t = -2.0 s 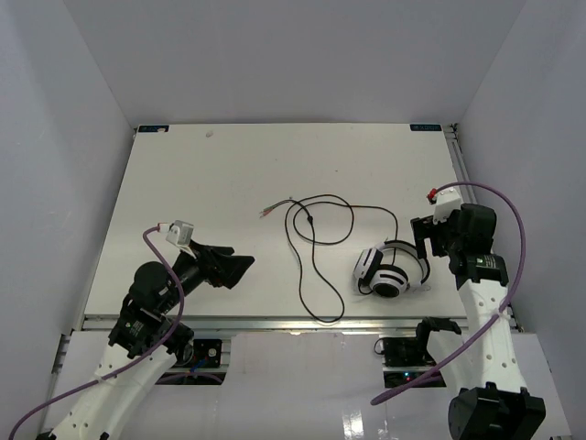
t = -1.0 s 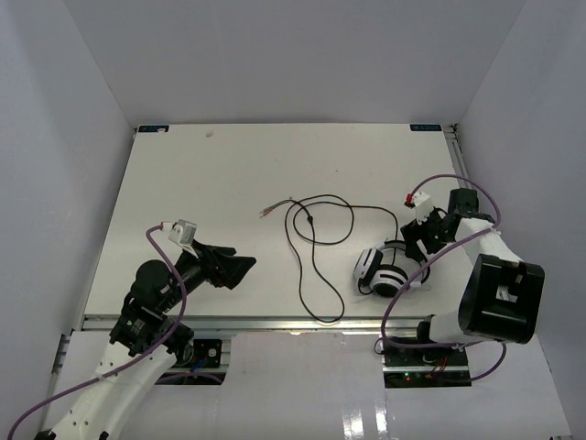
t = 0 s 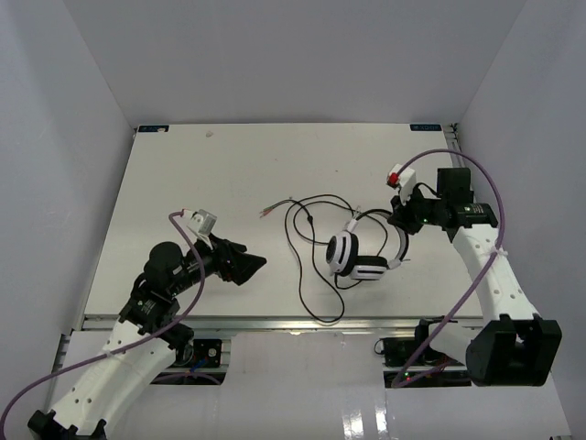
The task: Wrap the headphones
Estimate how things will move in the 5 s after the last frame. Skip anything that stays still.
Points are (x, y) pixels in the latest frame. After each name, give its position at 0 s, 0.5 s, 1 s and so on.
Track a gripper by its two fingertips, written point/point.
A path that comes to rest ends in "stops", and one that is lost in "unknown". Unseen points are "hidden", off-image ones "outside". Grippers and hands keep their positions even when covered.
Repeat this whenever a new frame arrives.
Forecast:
white and black headphones: (364, 247) (358, 145) (356, 133) (356, 125) (369, 113) (377, 107) (381, 104) (386, 107) (384, 115) (364, 148) (363, 200)
black headphone cable: (320, 244) (315, 235) (315, 232) (314, 230) (315, 227) (316, 225) (317, 222) (317, 224) (317, 226) (316, 236) (309, 245)
robot's left gripper: (247, 247)/(265, 258) (279, 231)/(293, 254) (307, 200)/(327, 216) (330, 207)/(336, 212) (341, 222)/(348, 230) (350, 206)/(357, 212) (352, 198)/(360, 204) (356, 205)/(356, 205) (348, 235)/(348, 235) (313, 232)/(313, 232) (298, 204)/(298, 204)
robot's right gripper: (388, 219)/(389, 218) (402, 124)/(404, 124) (399, 124)/(401, 123) (403, 116)/(404, 116) (414, 110)/(416, 110) (423, 106)/(424, 106) (421, 106)/(423, 106) (425, 105)/(426, 105) (425, 114)/(427, 114) (397, 130)/(398, 129) (386, 157)/(387, 156)

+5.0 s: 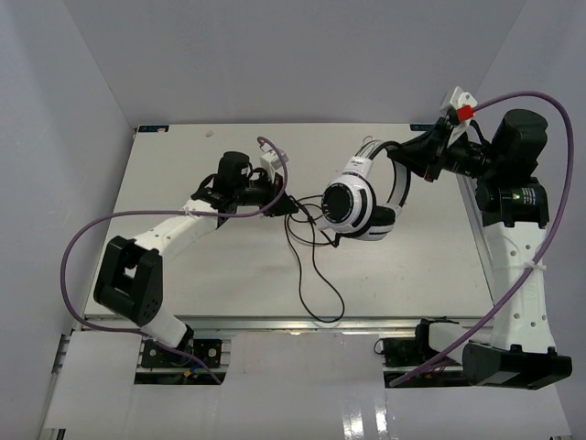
white and black headphones: (364, 195) (353, 233) (360, 208) (351, 195) (341, 191) (343, 185) (338, 174) (340, 157) (344, 139) stops
black headphone cable: (309, 246) (308, 244) (311, 245) (312, 241) (314, 240) (315, 238) (315, 235) (317, 231) (324, 227) stops
robot's left gripper: (298, 209)/(298, 209) (301, 194)/(301, 194) (315, 224)/(315, 224) (339, 189)/(339, 189) (358, 185)/(358, 185) (347, 199)/(347, 199) (355, 197)/(355, 197) (344, 212)/(359, 213) (310, 246)/(325, 258) (322, 239)/(335, 261) (353, 249)/(361, 273)
robot's right gripper: (387, 151)/(388, 150) (377, 208)/(378, 206) (398, 180)/(399, 179) (396, 177)/(397, 177) (380, 189)/(381, 189) (388, 173)/(389, 173) (373, 172)/(374, 172) (378, 164)/(379, 164) (380, 147)/(381, 147) (381, 143)/(383, 143) (386, 144)/(387, 144)

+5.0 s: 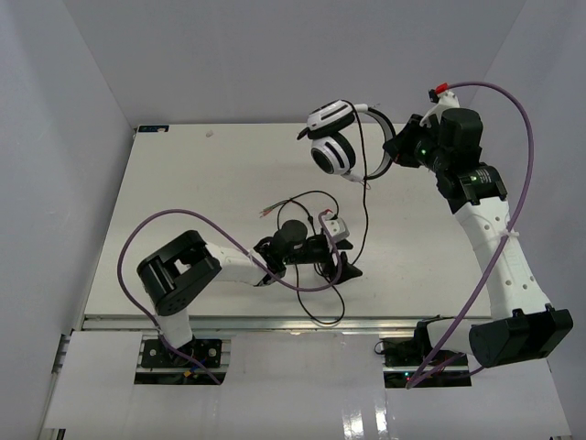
white and black headphones: (348, 140) (352, 143) (365, 147) (374, 150) (371, 184) (373, 226) (366, 221) (348, 178) (359, 143) (373, 119) (371, 125)
black headphone cable: (327, 228) (327, 228) (330, 227) (331, 227) (327, 235) (321, 243) (316, 242) (313, 233) (327, 219) (339, 205) (340, 208)
robot's left gripper: (353, 247)/(362, 272) (350, 272)/(350, 272) (329, 266)/(329, 266) (344, 275)/(344, 275) (318, 263)/(318, 263) (308, 207)/(308, 207) (331, 228)/(331, 228) (353, 212)/(355, 211) (359, 231)/(371, 240) (345, 256)/(347, 259) (334, 230)/(349, 253)
robot's right gripper: (385, 144)/(387, 144) (388, 142)/(389, 142) (405, 143)/(406, 143) (411, 149)/(412, 149) (400, 155)/(401, 155) (400, 191)/(401, 189) (384, 205)/(385, 204) (392, 175)/(394, 174) (400, 153)/(401, 154) (405, 130)/(407, 130) (408, 131)/(409, 131)

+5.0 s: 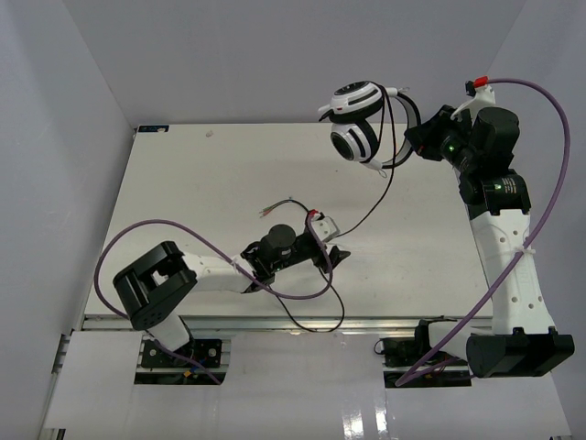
white and black headphones: (371, 125) (366, 130) (367, 134) (372, 134) (371, 160) (367, 218) (364, 224) (353, 191) (367, 141) (393, 111) (398, 108)
black headphone cable: (340, 208) (337, 210) (337, 212) (337, 213) (324, 231) (316, 248) (315, 248) (318, 234) (335, 209) (359, 186) (366, 181)
robot's left gripper: (336, 228)/(350, 251) (361, 218)/(372, 237) (364, 231)/(364, 231) (354, 259)/(354, 259) (330, 242)/(330, 242) (320, 200)/(320, 200) (329, 203)/(329, 203) (337, 209)/(338, 208) (351, 238)/(360, 252) (331, 260)/(337, 269) (333, 251)/(342, 270)
robot's right gripper: (407, 131)/(408, 131) (402, 135)/(404, 135) (403, 135)/(404, 135) (410, 137)/(412, 137) (407, 142)/(409, 142) (394, 182)/(395, 181) (391, 191)/(392, 189) (393, 178)/(395, 177) (404, 138)/(405, 138) (435, 112)/(436, 112) (432, 116)/(433, 116)

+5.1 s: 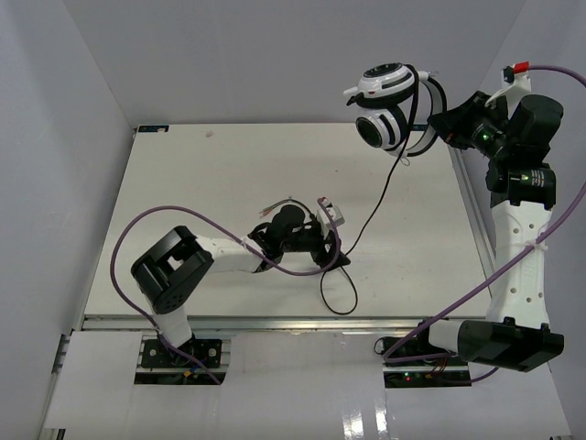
white and black headphones: (396, 109) (384, 154) (376, 196) (373, 224) (363, 179) (367, 128) (378, 111) (376, 120) (374, 127) (379, 128) (364, 161)
black headphone cable: (365, 181) (358, 198) (347, 211) (333, 215) (341, 195) (357, 164) (368, 153) (368, 158) (368, 162) (369, 167) (356, 182)
robot's left gripper: (342, 242)/(351, 262) (352, 252)/(352, 252) (312, 208)/(312, 208) (321, 187)/(321, 187) (353, 210)/(353, 210) (359, 232)/(367, 238) (354, 237)/(362, 246) (366, 219)/(380, 244) (375, 229)/(375, 229) (369, 252)/(369, 252) (342, 236)/(342, 236)
robot's right gripper: (431, 117)/(432, 117) (427, 120)/(428, 120) (407, 167)/(408, 166) (397, 192)/(398, 191) (393, 164)/(395, 163) (414, 135)/(416, 135) (414, 120)/(416, 120) (415, 124)/(416, 124) (413, 127)/(414, 127) (418, 132)/(419, 132) (398, 145)/(399, 144)

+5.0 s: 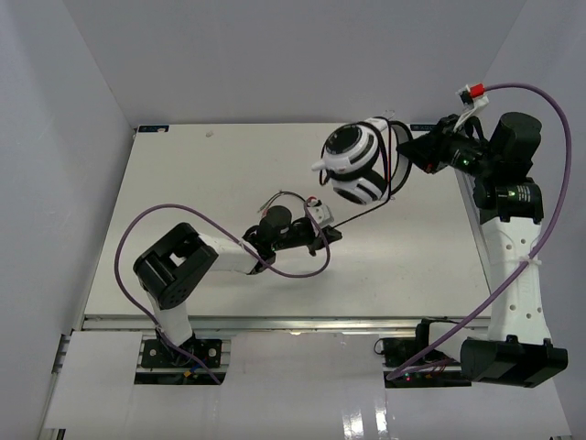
white and black headphones: (364, 161) (370, 212) (375, 231) (370, 217) (345, 197) (351, 160) (372, 136) (374, 147) (370, 226) (358, 234) (349, 192)
black headphone cable: (356, 182) (348, 205) (331, 231) (336, 241) (329, 227) (337, 204) (362, 176) (369, 176) (351, 222) (331, 221) (331, 203)
robot's left gripper: (342, 236)/(342, 236) (325, 197)/(325, 197) (327, 207)/(327, 208) (323, 228)/(323, 232) (344, 275)/(342, 304) (348, 264)/(358, 292) (340, 271)/(341, 272) (330, 264)/(330, 264) (307, 226)/(307, 226) (325, 205)/(325, 205) (345, 214)/(345, 213)
robot's right gripper: (398, 145)/(399, 144) (403, 173)/(404, 171) (395, 190)/(396, 189) (393, 180)/(394, 179) (379, 172)/(380, 171) (388, 145)/(389, 145) (406, 131)/(407, 131) (403, 133)/(404, 133) (397, 179)/(398, 178) (380, 193)/(381, 192) (382, 173)/(384, 172)

